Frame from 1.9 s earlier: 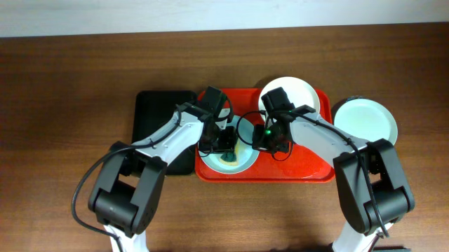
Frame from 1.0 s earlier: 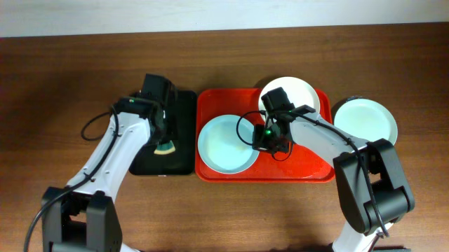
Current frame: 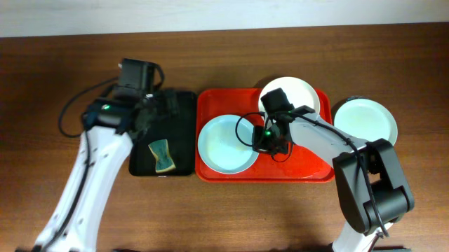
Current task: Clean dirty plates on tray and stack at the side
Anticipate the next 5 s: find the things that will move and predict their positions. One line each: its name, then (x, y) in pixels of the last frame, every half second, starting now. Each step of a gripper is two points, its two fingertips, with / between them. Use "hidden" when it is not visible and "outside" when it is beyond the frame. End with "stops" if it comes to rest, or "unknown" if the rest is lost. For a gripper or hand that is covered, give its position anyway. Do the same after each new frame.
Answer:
light blue plate: (229, 144) (229, 144) (229, 144) (232, 147) (226, 130) (202, 116) (180, 106) (171, 90) (165, 78) stops
robot's left gripper: (133, 111)/(170, 102) (124, 107)/(162, 97) stops
robot's right gripper: (255, 149)/(257, 150) (257, 150)/(257, 150) (257, 151)/(257, 151) (262, 157)/(262, 157) (259, 136)/(259, 136) (228, 122)/(228, 122) (211, 110)/(211, 110) (201, 84)/(201, 84) (195, 66)/(195, 66) stops

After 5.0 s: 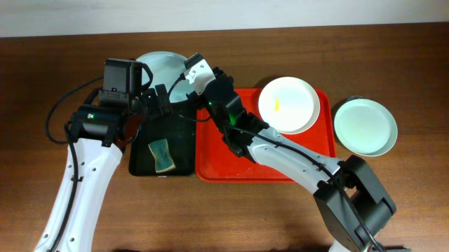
light blue plate: (165, 77) (165, 77) (165, 78) (173, 93) (203, 88) (303, 79) (381, 109) (376, 123) (369, 128) stops
robot's right gripper: (195, 66)/(195, 66) (195, 66)/(195, 66) (195, 66)/(195, 66) (202, 82)/(202, 82) (229, 78)/(229, 78) (345, 92)/(345, 92) (401, 138)/(401, 139) (397, 149)/(398, 149) (388, 145)/(396, 155) (337, 122)/(347, 126) (321, 108)/(331, 110)

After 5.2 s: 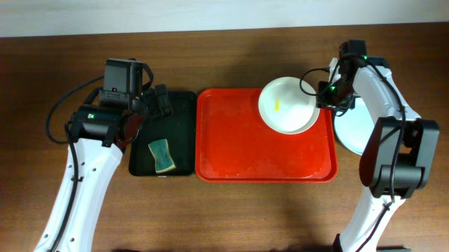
white plate: (289, 105) (289, 105) (260, 127) (237, 143) (240, 139) stops
robot's left gripper: (124, 107)/(162, 97) (124, 107)/(162, 97) (124, 107)/(162, 97) (124, 107)/(162, 97) (124, 107)/(162, 97) (125, 100)/(162, 90) (136, 122)/(166, 115) (154, 152)/(170, 149) (158, 155)/(169, 152) (157, 158)/(165, 156) (159, 158)/(165, 157)
robot's right gripper: (316, 106)/(326, 107) (314, 109)/(317, 110) (298, 127)/(298, 127) (267, 143)/(267, 143) (270, 144)/(270, 144) (267, 144)/(277, 147) stops

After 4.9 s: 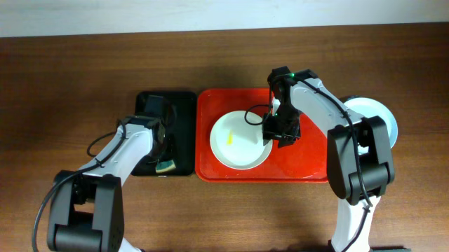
green and yellow sponge: (163, 158) (163, 138) (162, 121) (162, 115) (163, 120) (165, 130) (166, 141) (167, 141) (167, 139) (164, 124) (162, 117)
robot's left gripper: (159, 158)/(165, 156) (162, 153)/(162, 153) (158, 109)/(158, 109) (159, 109)/(159, 109) (159, 110)/(159, 110) (159, 113)/(159, 113) (166, 136)/(166, 136) (167, 136)/(167, 136) (168, 135)/(168, 135) (162, 115)/(162, 115) (161, 109)/(161, 109)
robot's right gripper: (264, 145)/(277, 147) (261, 144)/(280, 147) (263, 143)/(277, 146) (269, 142)/(275, 143) (267, 140)/(277, 141) (269, 139)/(269, 139) (268, 139)/(268, 140) (261, 141)/(273, 143) (266, 142)/(266, 142) (266, 142)/(266, 142) (263, 140)/(264, 140)

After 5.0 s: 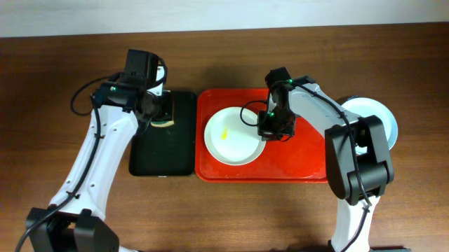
green and yellow sponge: (162, 117) (184, 125) (209, 135) (219, 139) (221, 121) (215, 139) (223, 145) (220, 131) (219, 137) stops
robot's left gripper: (161, 109)/(161, 109) (196, 118)/(196, 118) (218, 127)/(218, 127) (222, 134)/(222, 134) (222, 116)/(222, 116) (216, 134)/(216, 134) (225, 142)/(225, 142) (220, 122)/(220, 122) (222, 132)/(222, 132) (232, 136)/(232, 136) (218, 129)/(218, 129)

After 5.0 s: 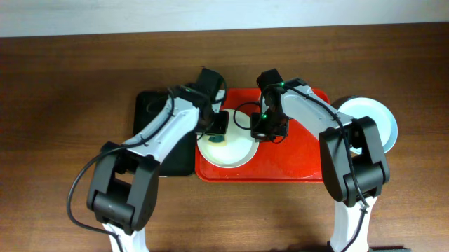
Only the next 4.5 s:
green and yellow sponge: (217, 136) (215, 145) (222, 139) (219, 140) (216, 139) (216, 137) (224, 137) (180, 134) (167, 140) (165, 148)
robot's left gripper: (218, 129)/(218, 129) (218, 139)/(218, 139) (222, 132)/(222, 132) (220, 134)/(220, 134) (223, 131)/(223, 131) (211, 139)/(211, 139) (233, 142)/(233, 142) (177, 121)/(177, 121) (162, 151)/(165, 151) (139, 120)/(162, 115)

